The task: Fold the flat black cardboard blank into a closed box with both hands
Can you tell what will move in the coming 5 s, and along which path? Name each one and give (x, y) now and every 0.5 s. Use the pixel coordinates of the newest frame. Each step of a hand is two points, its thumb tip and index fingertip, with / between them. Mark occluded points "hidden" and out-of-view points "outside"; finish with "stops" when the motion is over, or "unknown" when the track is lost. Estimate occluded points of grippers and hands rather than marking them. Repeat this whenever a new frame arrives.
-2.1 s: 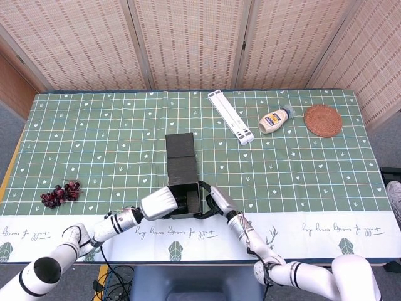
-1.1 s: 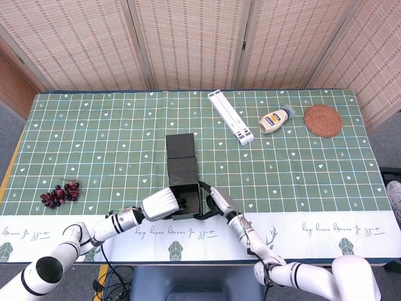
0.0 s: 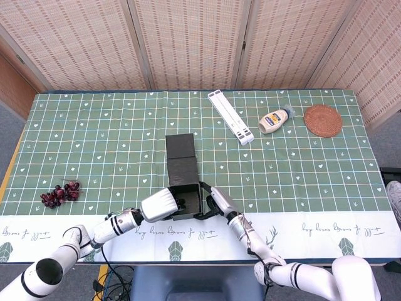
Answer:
black cardboard box: (183, 179) (184, 178) (184, 174) (185, 171) (185, 172) (185, 172) (185, 172) (186, 171) (187, 171) (189, 169) (190, 170)
left robot hand: (172, 218)/(185, 207) (168, 214)/(184, 201) (166, 213)/(183, 189) (164, 214)/(180, 180) (159, 215)/(169, 174) (152, 215)/(154, 173) (164, 212)/(163, 173) (174, 210)/(170, 172) (181, 211)/(172, 174) (184, 208)/(175, 176) (185, 208)/(177, 178)
right robot hand: (194, 216)/(199, 182) (192, 215)/(200, 182) (193, 211)/(200, 175) (194, 210)/(200, 173) (204, 206)/(208, 166) (224, 181)/(232, 135) (232, 177)/(240, 132) (238, 178)/(246, 135) (240, 179)/(248, 139) stops

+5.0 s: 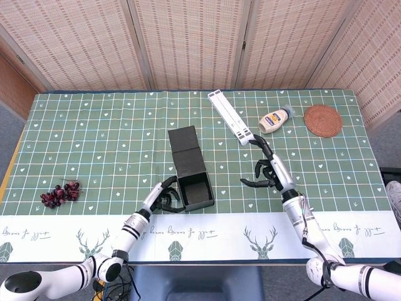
black cardboard box: (190, 170) (186, 167) (193, 176) (200, 186) (200, 199) (194, 201) (189, 196) (186, 194) (185, 192) (186, 192) (185, 186)
left robot hand: (185, 208)/(177, 178) (179, 207)/(171, 175) (180, 221)/(176, 184) (182, 230)/(182, 192) (182, 225)/(185, 189) (178, 214)/(178, 181) (174, 205)/(170, 174) (174, 202)/(168, 171) (174, 204)/(169, 169) (175, 209)/(170, 169) (170, 210)/(167, 170)
right robot hand: (240, 179)/(248, 141) (236, 182)/(242, 147) (219, 183)/(221, 146) (205, 180)/(199, 142) (190, 181)/(185, 146) (182, 188)/(179, 159) (183, 195)/(177, 170) (189, 198)/(180, 174) (194, 200)/(181, 177) (198, 200)/(182, 176) (199, 195)/(185, 179)

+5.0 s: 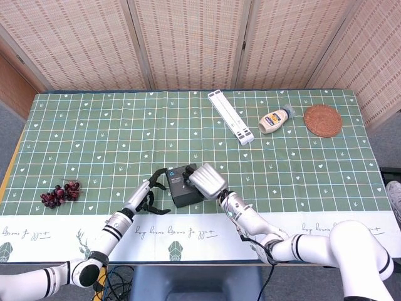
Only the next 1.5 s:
left robot hand: (170, 210)/(167, 170) (169, 210)/(165, 169) (153, 198)/(149, 154) (109, 189)/(103, 145)
right robot hand: (199, 195)/(185, 179) (199, 195)/(185, 181) (213, 184)/(200, 164) (273, 181)/(266, 158)

